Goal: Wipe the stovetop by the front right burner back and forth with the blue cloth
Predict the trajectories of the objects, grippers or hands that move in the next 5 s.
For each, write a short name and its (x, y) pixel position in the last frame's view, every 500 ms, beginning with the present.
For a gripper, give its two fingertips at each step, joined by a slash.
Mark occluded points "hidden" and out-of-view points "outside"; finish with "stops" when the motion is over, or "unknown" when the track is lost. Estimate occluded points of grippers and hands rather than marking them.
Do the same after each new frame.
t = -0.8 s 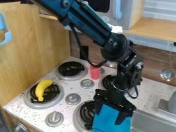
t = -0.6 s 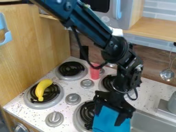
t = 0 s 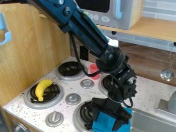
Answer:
blue cloth: (112, 121) (112, 121) (113, 118) (112, 109) (111, 106) (111, 106) (111, 106) (111, 111) (112, 118) (107, 123) (101, 129)
black robot gripper: (95, 120)/(114, 130) (100, 116)/(119, 125) (103, 113)/(121, 121) (104, 103)/(121, 108) (109, 94)/(126, 96) (109, 94)/(125, 96) (102, 99)/(119, 103) (98, 106)/(115, 112) (97, 116)/(114, 123) (93, 121)/(111, 127) (89, 126)/(108, 131)

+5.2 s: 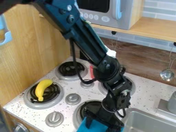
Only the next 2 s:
blue cloth: (98, 131) (110, 120) (113, 109) (119, 103) (122, 104)
black robot gripper: (88, 128)/(107, 131) (100, 115)/(117, 121) (103, 104)/(119, 110) (110, 96)/(126, 101) (109, 87)/(127, 92)

